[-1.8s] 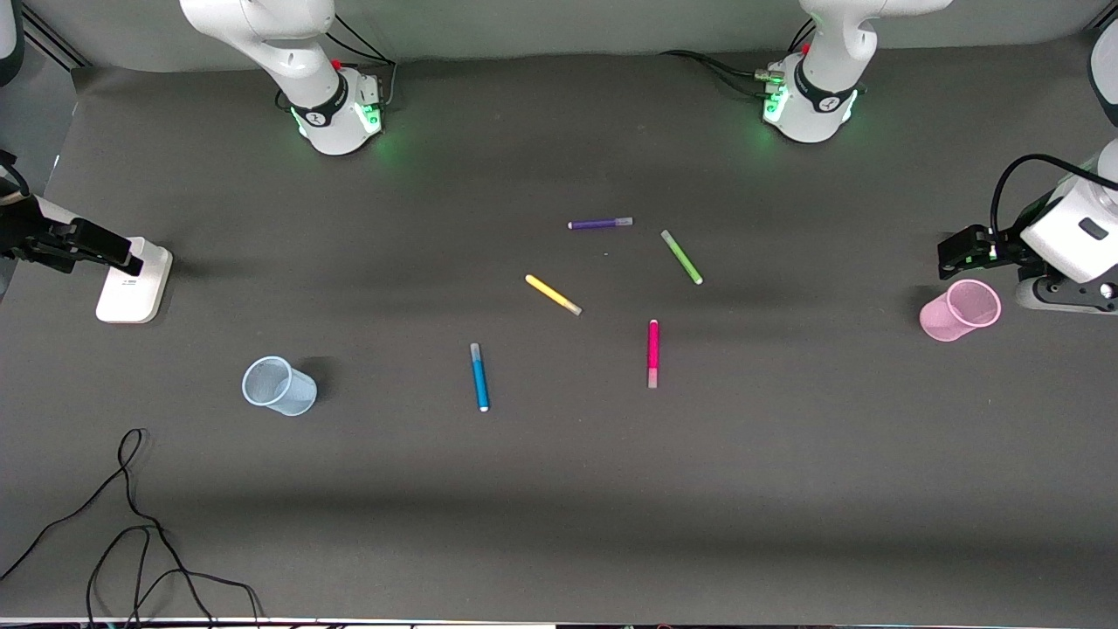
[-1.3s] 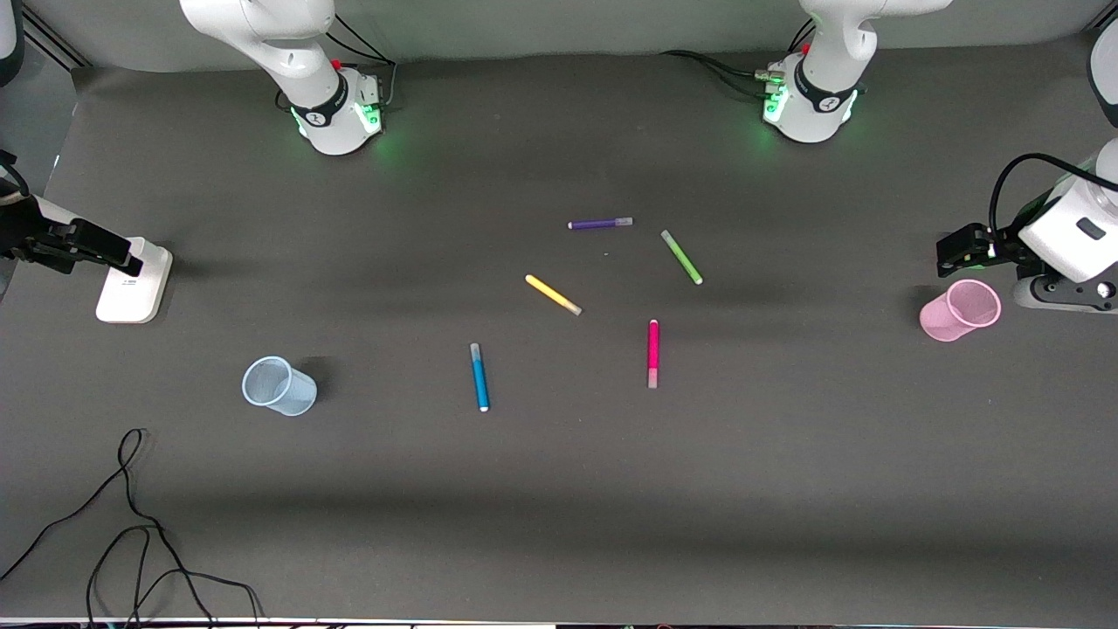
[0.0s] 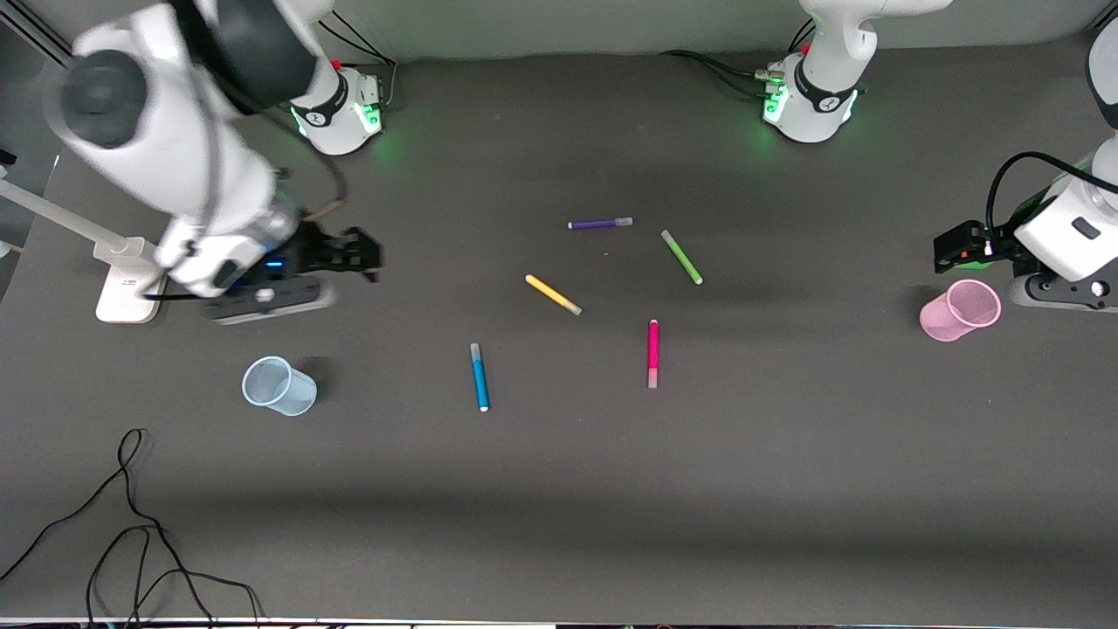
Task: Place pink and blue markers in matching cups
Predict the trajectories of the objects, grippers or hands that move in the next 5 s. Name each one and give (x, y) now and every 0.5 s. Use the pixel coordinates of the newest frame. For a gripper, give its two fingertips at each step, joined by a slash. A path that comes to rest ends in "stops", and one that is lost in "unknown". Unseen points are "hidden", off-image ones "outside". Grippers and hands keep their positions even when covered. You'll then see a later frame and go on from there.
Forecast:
blue marker: (479, 377) (479, 377) (479, 377) (479, 377) (479, 377) (479, 377) (479, 377) (479, 377) (452, 377) (425, 377) (348, 374)
pink marker: (653, 353) (653, 353) (653, 353) (653, 353) (653, 353) (653, 353) (653, 353) (653, 353) (733, 333) (816, 312) (887, 298)
robot's left gripper: (940, 266)/(1012, 271) (908, 263)/(978, 269) (772, 293)/(835, 300) (701, 345)/(754, 353) (649, 359)/(695, 365) (648, 356)/(686, 361) (637, 352)/(668, 357) (645, 359)/(653, 361) (663, 355)/(672, 356) (777, 318)/(788, 321) (915, 289)/(926, 296)
robot's right gripper: (303, 289)/(368, 277) (388, 280)/(451, 264) (404, 302)/(463, 289) (432, 341)/(483, 330) (448, 359)/(494, 349) (453, 362)/(496, 353) (463, 362)/(489, 357) (471, 361)/(482, 359) (473, 361)/(481, 360) (454, 358)/(463, 356) (353, 350)/(364, 349)

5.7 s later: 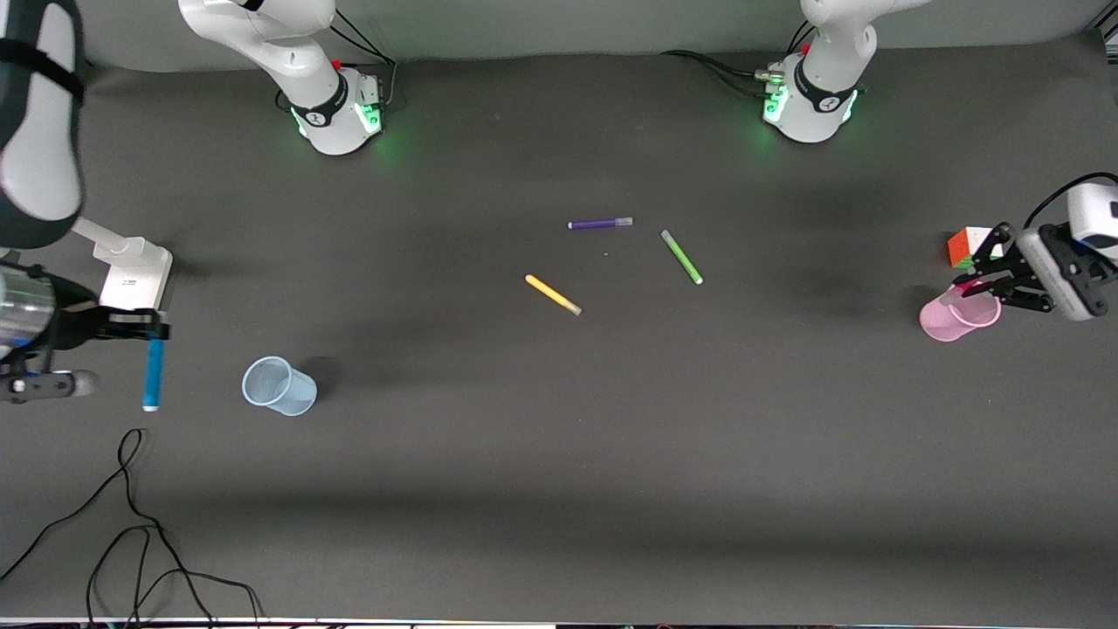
blue marker: (154, 363) (174, 335) (199, 327) (224, 337) (247, 349) (260, 360) (272, 376) stops
pink marker: (966, 288) (966, 292) (967, 297) (967, 302) (965, 306) (949, 312) stops
robot's left gripper: (957, 282)/(963, 291) (968, 279)/(973, 288) (954, 291)/(958, 300) (959, 295)/(964, 304) (962, 299)/(966, 307) (963, 280)/(985, 321) (1008, 282)/(1036, 331) (1000, 266)/(1047, 310) (942, 265)/(1008, 294) (891, 258)/(963, 271) (887, 254)/(958, 264)
robot's right gripper: (154, 334)/(166, 333) (165, 310)/(176, 309) (189, 299)/(199, 297) (218, 313)/(227, 311) (237, 326)/(245, 325) (250, 340)/(258, 338) (250, 345)/(266, 343) (217, 359)/(262, 351) (154, 345)/(207, 341) (143, 313)/(201, 311) (100, 286)/(160, 289)

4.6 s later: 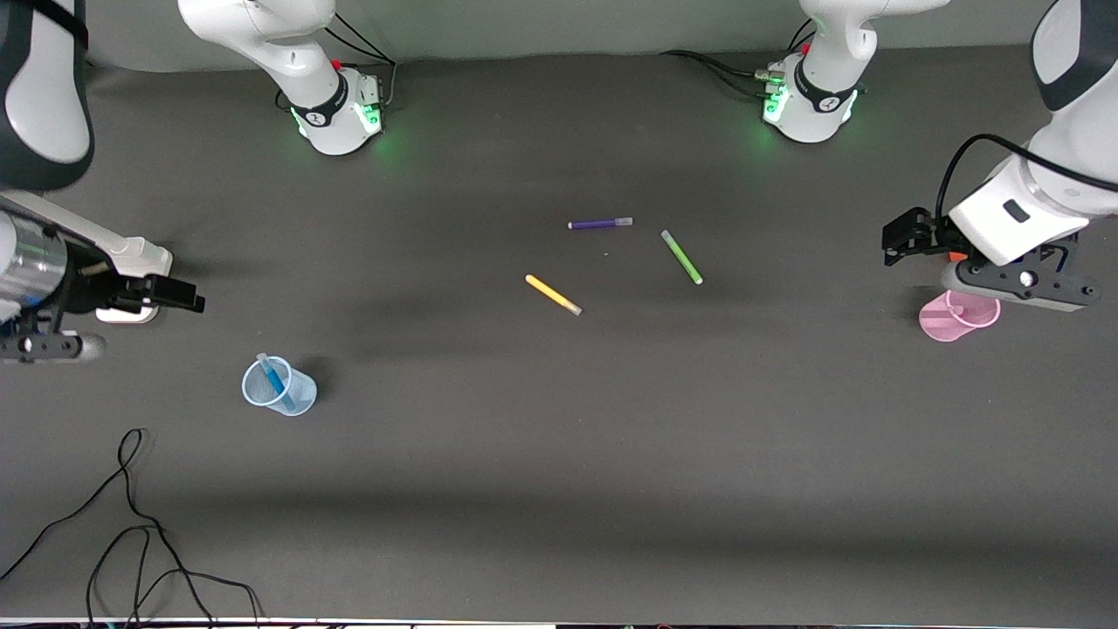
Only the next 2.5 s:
robot's right gripper: (142, 306)/(200, 305) (93, 286)/(154, 289) (84, 287)/(145, 290) stops

